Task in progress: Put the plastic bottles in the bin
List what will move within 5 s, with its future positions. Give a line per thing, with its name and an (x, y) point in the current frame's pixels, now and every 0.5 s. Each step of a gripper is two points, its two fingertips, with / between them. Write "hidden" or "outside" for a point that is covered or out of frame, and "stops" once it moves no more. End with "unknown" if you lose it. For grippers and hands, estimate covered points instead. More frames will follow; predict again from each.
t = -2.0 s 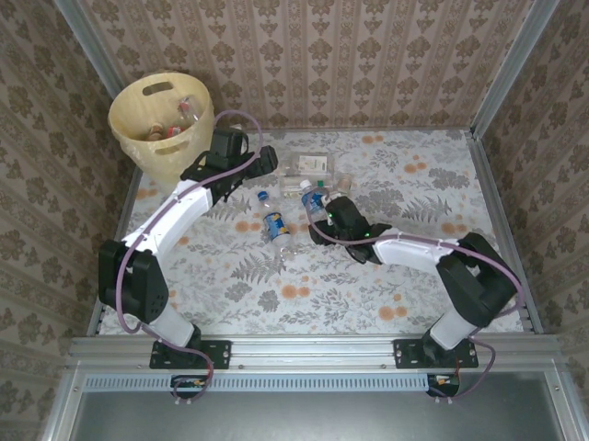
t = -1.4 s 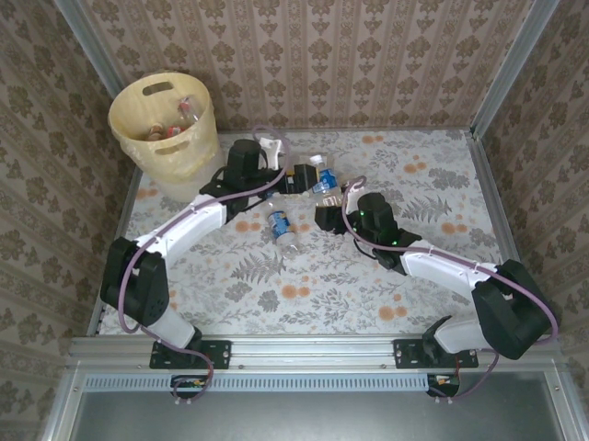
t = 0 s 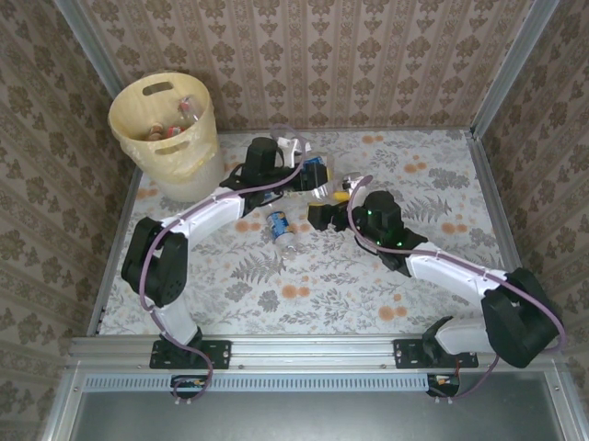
blue-label bottle with white cap: (316, 173) (287, 151) (243, 116) (194, 78) (163, 68) (168, 92) (178, 101) hidden hidden hidden hidden
robot's left gripper: (318, 176)/(330, 174) (291, 160)/(306, 160) (248, 110)/(269, 114) (178, 63)/(204, 66) (141, 62)/(166, 61) (157, 96)/(177, 90) (176, 108)/(197, 99) (180, 102)/(203, 90) (194, 86)/(227, 79) (252, 132)/(287, 132) (254, 200)/(285, 193)
robot's right gripper: (308, 205)/(334, 195) (328, 208)/(358, 200) (333, 209)/(364, 202) (334, 210)/(365, 204) (335, 210)/(366, 204) (336, 212)/(367, 207) (336, 213)/(367, 207) (336, 213)/(367, 208) (342, 209)/(374, 208) (348, 211)/(379, 212) (350, 212)/(381, 215)

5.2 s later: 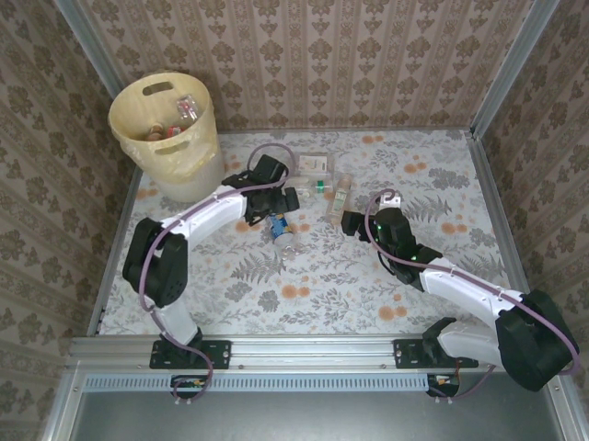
Pepsi bottle with blue cap: (279, 225) (279, 226) (277, 227) (274, 225) (270, 214) (251, 175) (217, 125) (172, 89) (164, 85) (170, 95) (160, 100)
robot's left gripper: (259, 211)/(290, 203) (260, 220)/(286, 210) (265, 223)/(284, 215) (266, 222)/(281, 216) (263, 204)/(278, 199) (248, 166)/(264, 163) (207, 104)/(227, 102) (157, 74)/(179, 71) (132, 59)/(152, 55) (155, 84)/(187, 77) (147, 87)/(181, 77)

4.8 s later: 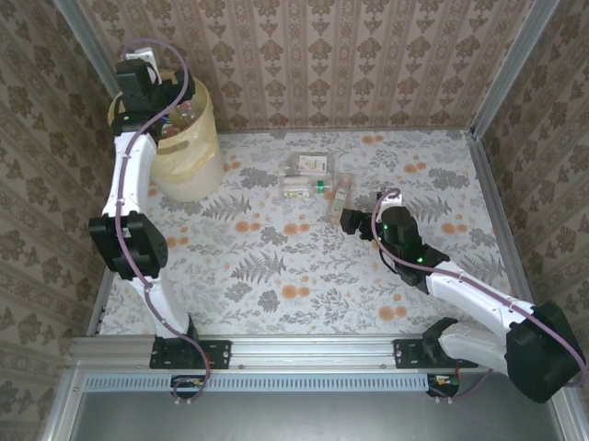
Pepsi bottle with blue cap: (162, 99) (158, 101) (156, 102) (153, 99) hidden hidden hidden hidden (156, 114) stops
clear bottle with pale green label: (341, 198) (341, 198) (341, 198) (341, 198) (341, 198) (341, 198) (341, 198) (343, 198) (344, 198) (348, 192) (330, 188)
robot's left gripper: (151, 85)/(184, 77) (136, 93)/(167, 84) (145, 108)/(165, 103) (139, 98)/(158, 94) (137, 92)/(159, 90) (137, 96)/(174, 93) (187, 102)/(223, 99) (192, 131)/(225, 123) (190, 130)/(224, 122) (228, 135)/(257, 130) (292, 176)/(314, 171)
robot's right gripper: (348, 209)/(378, 210) (348, 210)/(379, 212) (350, 211)/(381, 213) (350, 211)/(381, 213) (349, 213)/(380, 214) (349, 213)/(380, 215) (338, 206)/(369, 210) (321, 202)/(352, 205) (331, 214)/(351, 216) (341, 215)/(358, 215) (327, 213)/(343, 210)

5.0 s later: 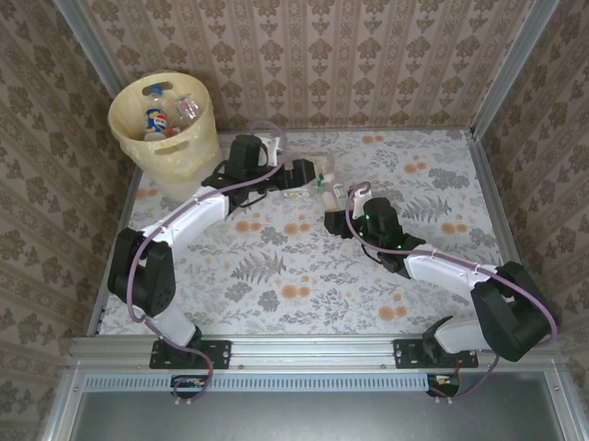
clear bottle with pale green label: (330, 188) (318, 183) (305, 177) (282, 162) (222, 109) (195, 91) (190, 97) (186, 103) stops
robot's left gripper: (294, 177)/(315, 172) (317, 192)/(337, 187) (321, 187)/(333, 183) (290, 166)/(304, 163) (227, 104)/(247, 103) (159, 77)/(182, 74) (155, 93)/(175, 89) (168, 101)/(191, 93) (170, 96)/(198, 84) (195, 89)/(224, 81) (281, 126)/(307, 139)
robot's right gripper: (327, 213)/(342, 209) (316, 207)/(331, 204) (308, 207)/(329, 200) (330, 204)/(359, 196) (340, 204)/(372, 200) (341, 206)/(372, 203) (342, 209)/(373, 205) (342, 210)/(373, 207) (341, 212)/(373, 208) (341, 212)/(372, 210) (346, 208)/(377, 209)

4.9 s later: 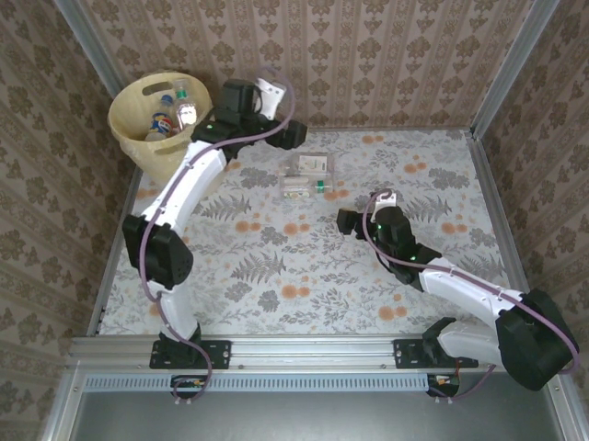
clear bottle with green neck band: (303, 186) (303, 186) (304, 193) (303, 195) (298, 195) (285, 176) (250, 143) (204, 111) (167, 93) (142, 96) (135, 107)
robot's left gripper: (275, 118)/(303, 130) (285, 170)/(310, 179) (288, 197)/(312, 208) (286, 194)/(308, 210) (289, 204)/(304, 214) (275, 185)/(291, 192) (247, 157)/(265, 161) (206, 116)/(226, 116) (148, 102)/(170, 98) (122, 102)/(142, 96) (119, 112)/(147, 103)
robot's right gripper: (344, 210)/(375, 210) (355, 208)/(386, 210) (356, 209)/(387, 212) (356, 209)/(386, 213) (348, 217)/(378, 218) (339, 209)/(368, 209) stops

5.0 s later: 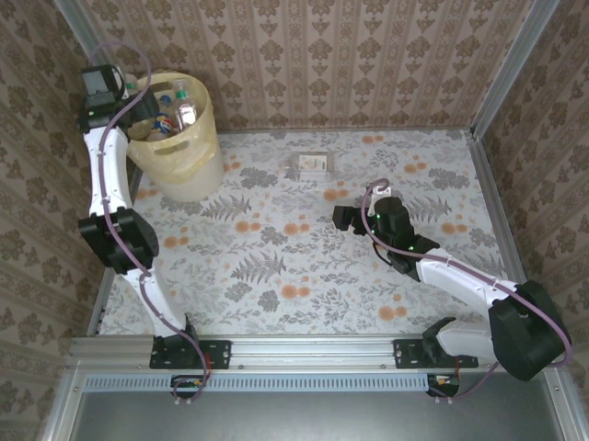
square clear bottle with white label: (308, 165) (308, 165) (308, 165) (308, 165) (308, 165) (308, 165) (308, 185) (309, 213) (312, 219) (307, 221) (304, 223)
robot's left gripper: (119, 112)/(148, 103) (130, 99)/(166, 90) (208, 117)/(238, 111) (233, 151)/(260, 142) (226, 152)/(253, 142) (229, 157)/(256, 146) (233, 165)/(259, 154) (242, 180)/(268, 169) (253, 199)/(281, 188) (261, 204)/(288, 193) (279, 214)/(309, 208)
robot's right gripper: (339, 207)/(368, 207) (339, 207)/(368, 207) (343, 203)/(371, 206) (332, 186)/(359, 190) (316, 166)/(342, 166) (302, 150)/(326, 150) (295, 182)/(320, 179) (287, 222)/(313, 221) (309, 206)/(335, 208) (299, 222)/(323, 223) (329, 210)/(355, 214)

